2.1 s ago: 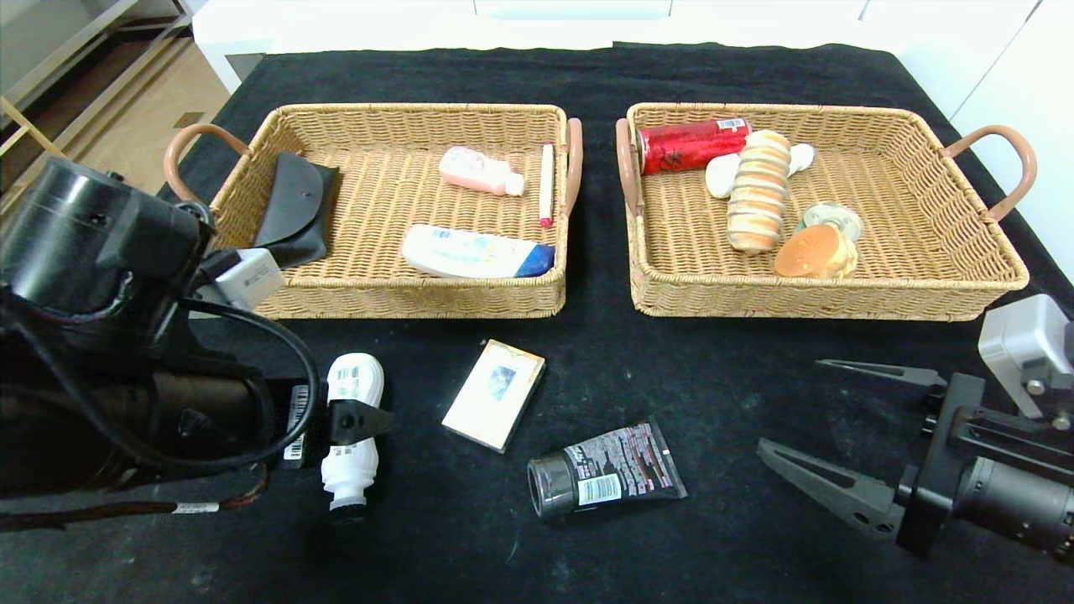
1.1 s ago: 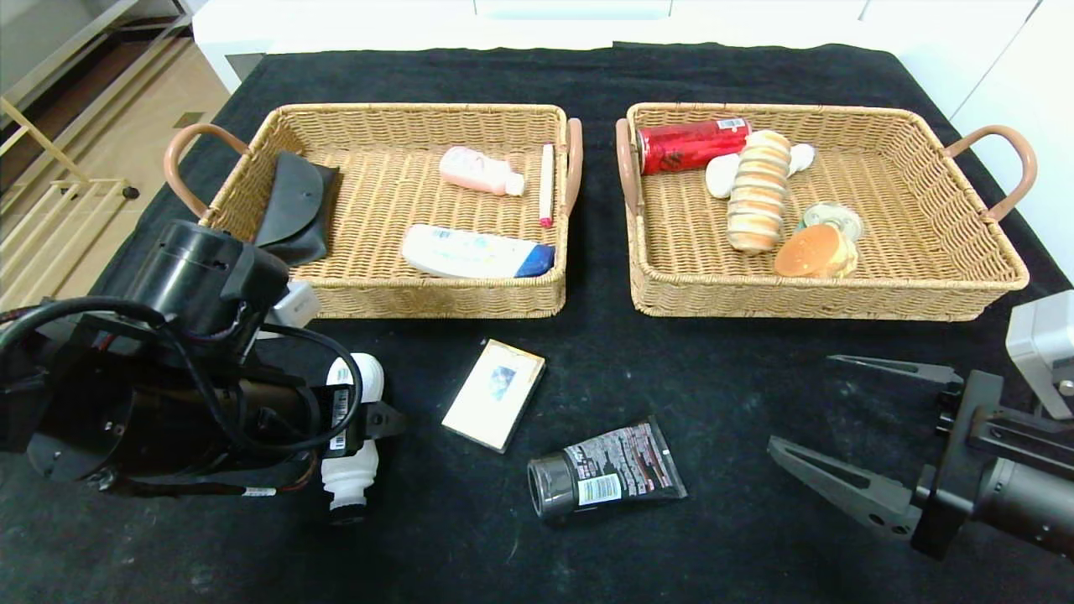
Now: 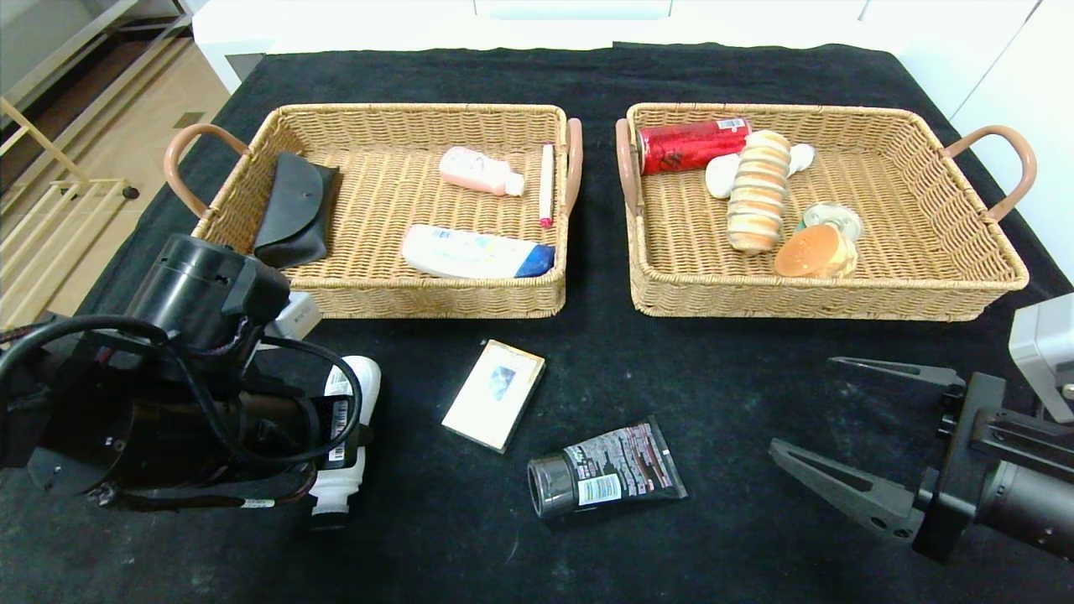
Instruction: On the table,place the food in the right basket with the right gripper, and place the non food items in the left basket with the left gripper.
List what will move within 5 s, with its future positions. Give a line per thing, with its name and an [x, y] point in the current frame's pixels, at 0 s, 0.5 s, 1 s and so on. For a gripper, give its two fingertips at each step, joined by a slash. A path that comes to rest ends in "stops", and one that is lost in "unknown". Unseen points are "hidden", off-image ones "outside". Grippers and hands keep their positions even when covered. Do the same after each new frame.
white bottle with black cap: [342, 438] [337, 431] [328, 408] [313, 313] [327, 201] [360, 160] [371, 170] [392, 211] [393, 211] [393, 211] hidden
robot's left gripper: [327, 441]/[360, 438] [327, 440]/[360, 437] [309, 419]/[343, 420] [294, 321]/[329, 319] [305, 205]/[338, 200] [346, 161]/[375, 154] [357, 171]/[385, 164] [342, 178]/[402, 164] [338, 201]/[416, 189] [371, 272]/[463, 292] [412, 326]/[500, 366]
robot's right gripper: [782, 445]/[836, 367] [782, 446]/[836, 368] [783, 442]/[837, 365] [783, 440]/[838, 364] [790, 426]/[846, 354] [798, 420]/[854, 348] stops

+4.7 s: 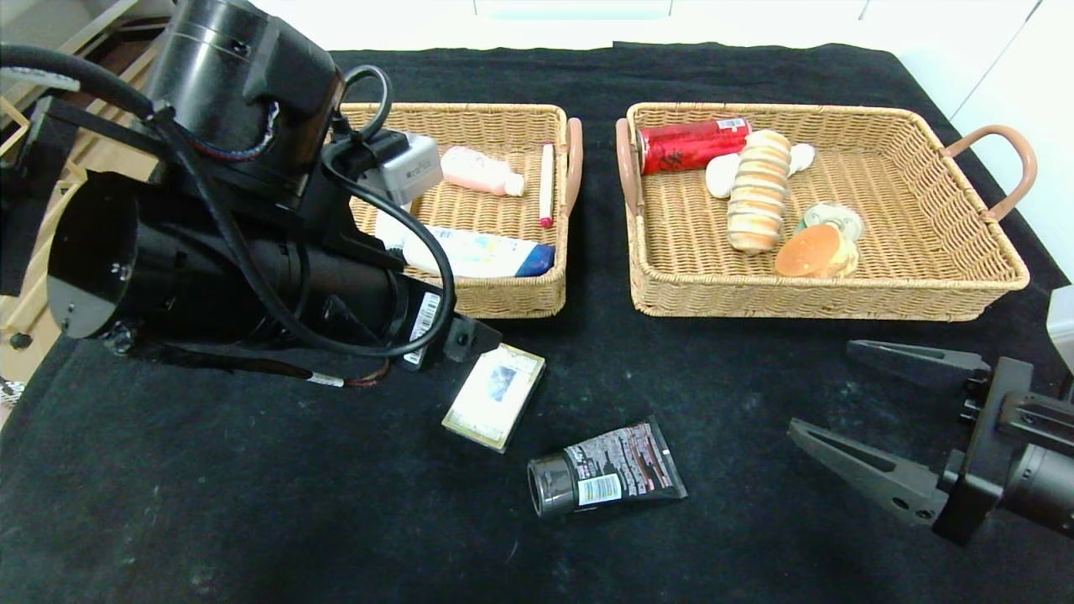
small cream card box: [493, 396] [493, 396] [493, 396] [493, 396] [493, 396] [493, 396] [493, 396] [493, 397] [490, 399] [465, 389] [440, 359]
robot's left gripper: [392, 298]/[484, 329] [426, 341]/[511, 383] [443, 354]/[526, 397] [454, 360]/[536, 402] [454, 368]/[536, 409] [452, 371]/[533, 411] [457, 379]/[524, 413] [463, 390]/[511, 415] [462, 393]/[510, 418] [442, 384]/[493, 410] [404, 355]/[459, 378]

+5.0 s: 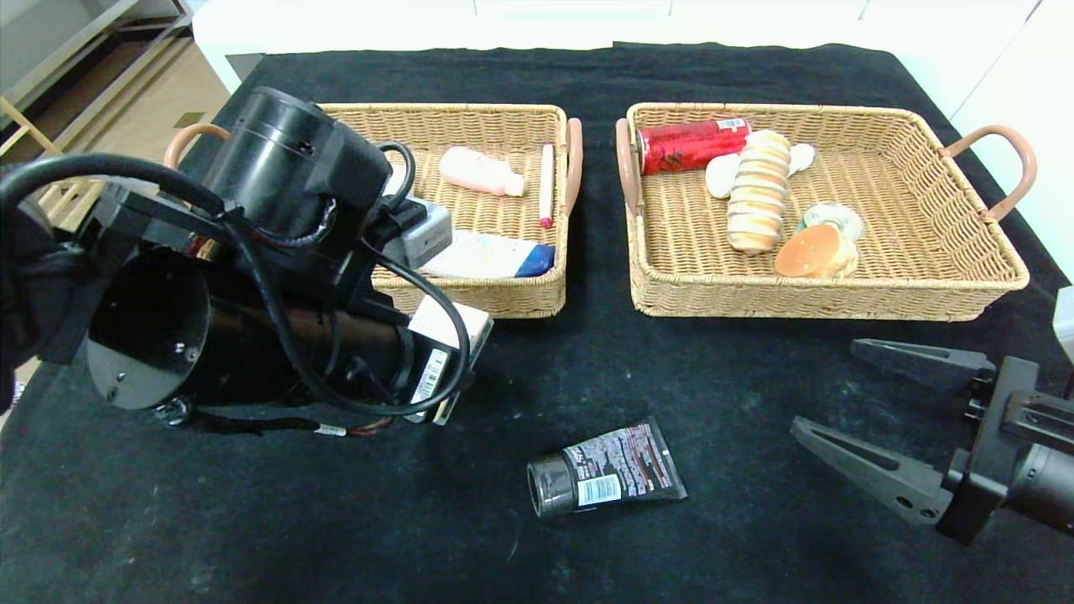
small cream card box: [440, 359] [419, 296] [413, 233] [429, 195] [441, 187] [453, 205] [458, 215] [458, 216] [458, 216] [458, 216] hidden
robot's left gripper: [404, 355]/[459, 378] [383, 295]/[440, 310] [376, 227]/[432, 236] [400, 198]/[453, 206] [412, 188]/[462, 194] [407, 191]/[473, 199] [401, 191]/[479, 200] [390, 175]/[479, 187] [424, 196]/[521, 229] [461, 249]/[555, 313] [489, 290]/[579, 370]
robot's right gripper: [805, 424]/[861, 349] [805, 423]/[861, 349] [805, 422]/[861, 347] [807, 420]/[863, 346] [807, 419]/[863, 345] [811, 414]/[868, 341] [813, 413]/[870, 340] [812, 416]/[869, 343] [814, 423]/[870, 348] [816, 421]/[873, 346] [841, 417]/[897, 339]

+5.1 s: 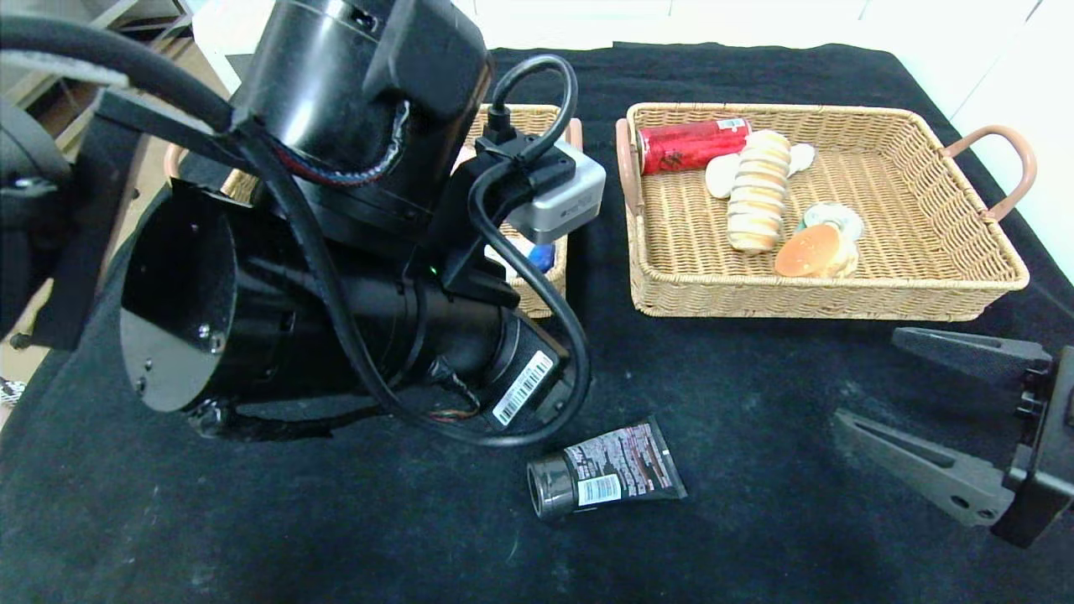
black cosmetic tube: [606, 470] [606, 470] [606, 470] [606, 470] [606, 470] [606, 470] [606, 470] [607, 470] [609, 471] [611, 472] [610, 445]
robot's left gripper: [493, 297]/[582, 379] [516, 342]/[592, 442] [518, 408]/[575, 531] [545, 408]/[592, 530] [555, 421]/[598, 540] [559, 426]/[601, 541] [556, 431]/[597, 543] [564, 456]/[585, 513] [567, 457]/[587, 510] [566, 457]/[586, 510] [550, 441]/[579, 491]
robot's right gripper: [848, 415]/[904, 337] [910, 388]/[958, 316] [960, 365]/[1007, 296] [974, 354]/[1024, 286] [976, 353]/[1026, 285] [972, 363]/[1020, 293] [970, 375]/[1012, 300] [967, 377]/[1009, 302] [966, 377]/[1008, 303] [967, 376]/[1009, 301] [984, 370]/[1025, 292]

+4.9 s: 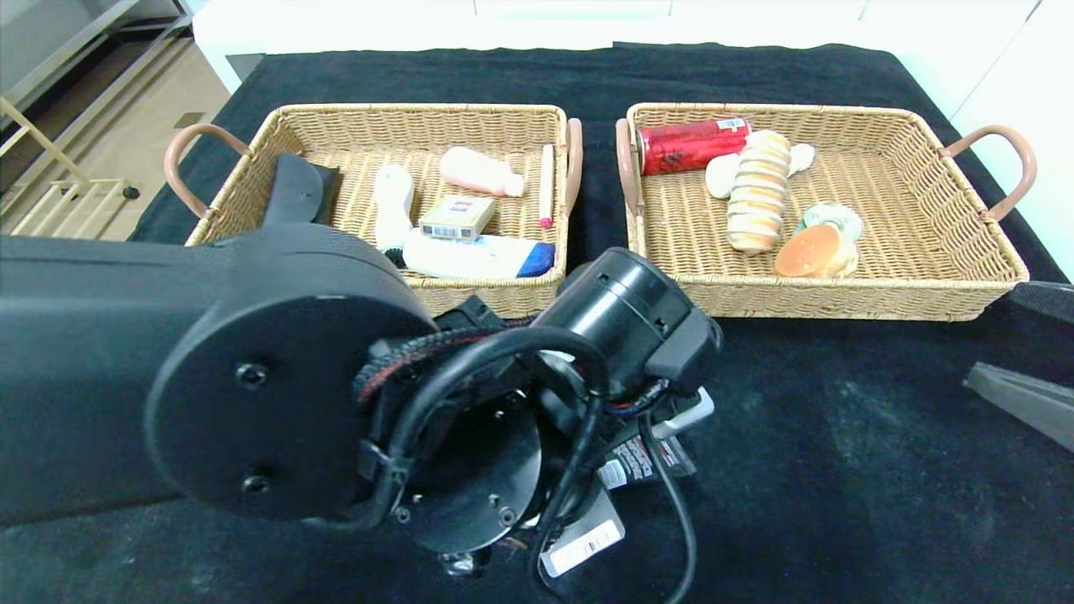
white bottle with black cap: [393, 211] [393, 211] hidden [393, 211] [393, 211] [393, 211] [390, 211] [373, 211] stops
black cosmetic tube: [614, 455] [580, 384] [547, 292] [498, 187] [463, 146] [418, 151] [385, 164] [400, 202] [408, 220] stops
robot's left gripper: [557, 444]/[584, 496] [513, 388]/[550, 432] [482, 312]/[527, 342] [439, 216]/[488, 230] [419, 178]/[465, 185] [377, 181]/[421, 184] [347, 189]/[393, 189] [333, 193]/[407, 193] [316, 202]/[403, 204] [236, 213]/[347, 219] [61, 273]/[204, 287]
robot's right gripper: [982, 370]/[1024, 293] [983, 373]/[1024, 296] [976, 376]/[1017, 300] [973, 378]/[1014, 301] [967, 379]/[1008, 303] [964, 379]/[1005, 304] [963, 381]/[1004, 306] [961, 384]/[1001, 308] [956, 385]/[997, 310] [941, 392]/[983, 315] [962, 392]/[1018, 327]

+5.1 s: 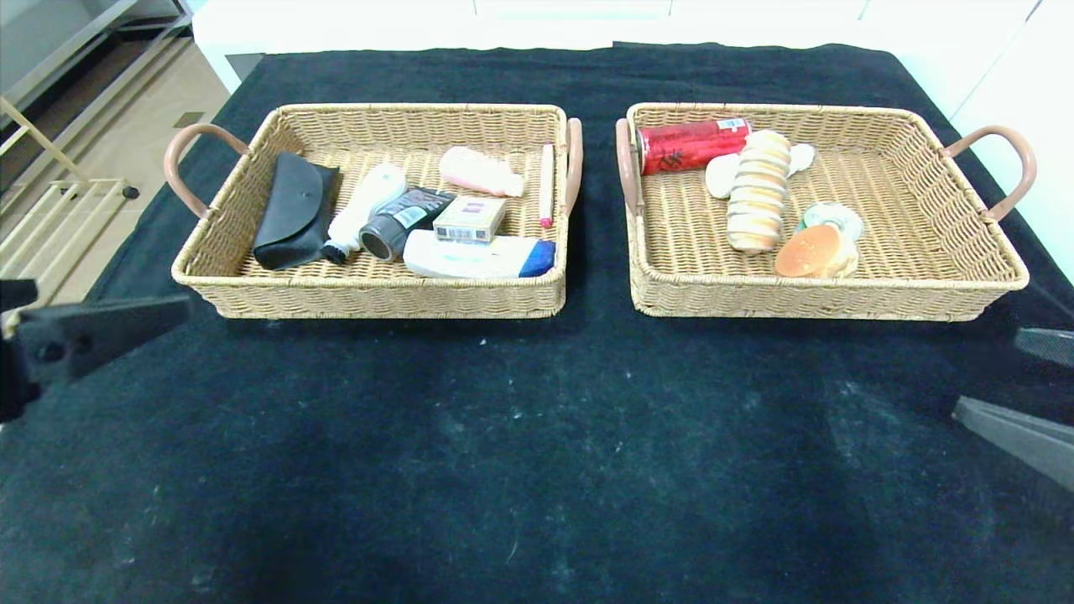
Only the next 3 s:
robot's left gripper: [23, 296]/[169, 313] outside outside outside outside outside outside
robot's right gripper: [971, 405]/[1029, 340] outside outside outside outside outside outside

